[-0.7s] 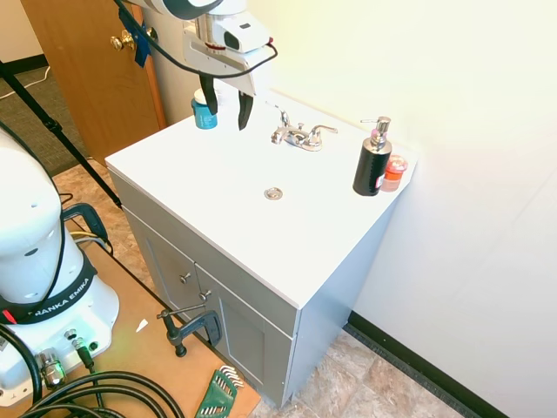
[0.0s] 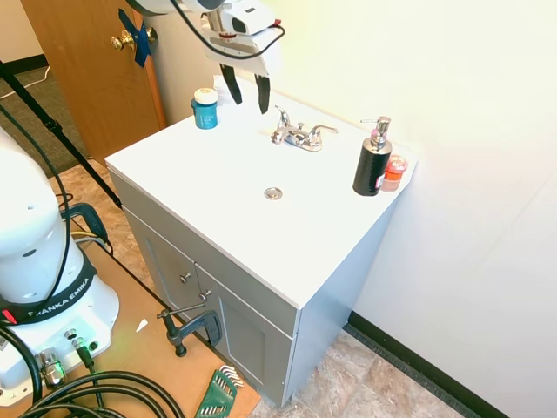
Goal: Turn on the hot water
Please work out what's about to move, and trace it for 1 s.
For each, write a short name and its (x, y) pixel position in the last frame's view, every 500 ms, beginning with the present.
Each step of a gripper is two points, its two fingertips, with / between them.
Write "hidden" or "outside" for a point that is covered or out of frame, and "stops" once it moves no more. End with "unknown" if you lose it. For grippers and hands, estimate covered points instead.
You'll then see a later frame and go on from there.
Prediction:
robot gripper: (239, 104)/(264, 113) (266, 89)/(288, 94) (272, 101)/(293, 105)

